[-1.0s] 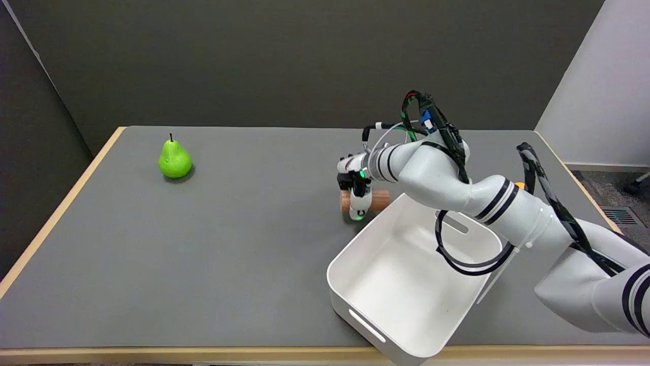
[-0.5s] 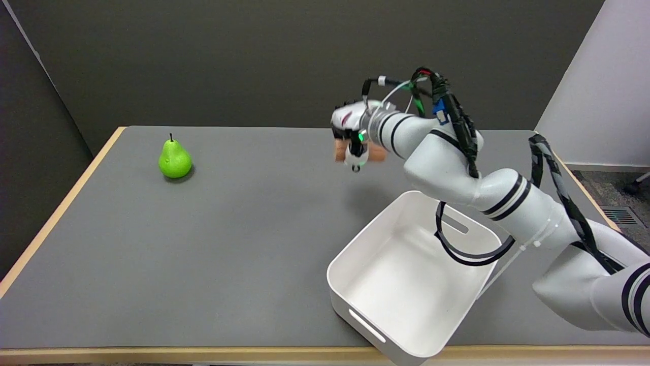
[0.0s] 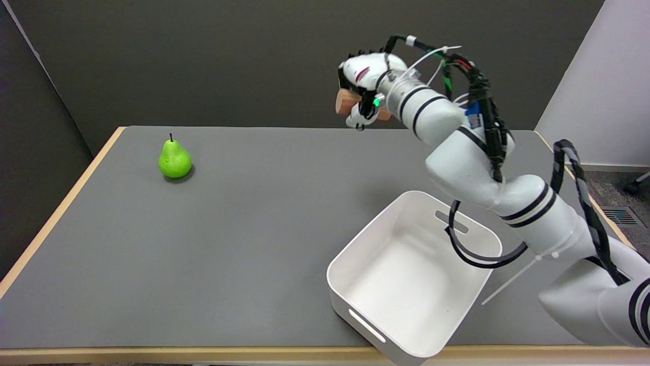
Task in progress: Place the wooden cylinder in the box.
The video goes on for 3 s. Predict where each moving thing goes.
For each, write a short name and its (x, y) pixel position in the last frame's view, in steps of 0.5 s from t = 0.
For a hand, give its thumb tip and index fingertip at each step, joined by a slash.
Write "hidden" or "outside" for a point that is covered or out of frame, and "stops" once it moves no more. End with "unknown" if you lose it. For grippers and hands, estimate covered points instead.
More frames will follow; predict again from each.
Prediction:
wooden cylinder: (364, 106) (390, 76) (412, 102) (434, 128) (456, 155) (445, 195) (425, 250)
white robot hand: (349, 122)/(345, 89) (375, 96)/(380, 61) (398, 121)/(408, 85) (422, 146)/(435, 108) (445, 172)/(463, 132) (437, 212)/(452, 173) (454, 225)/(447, 192)

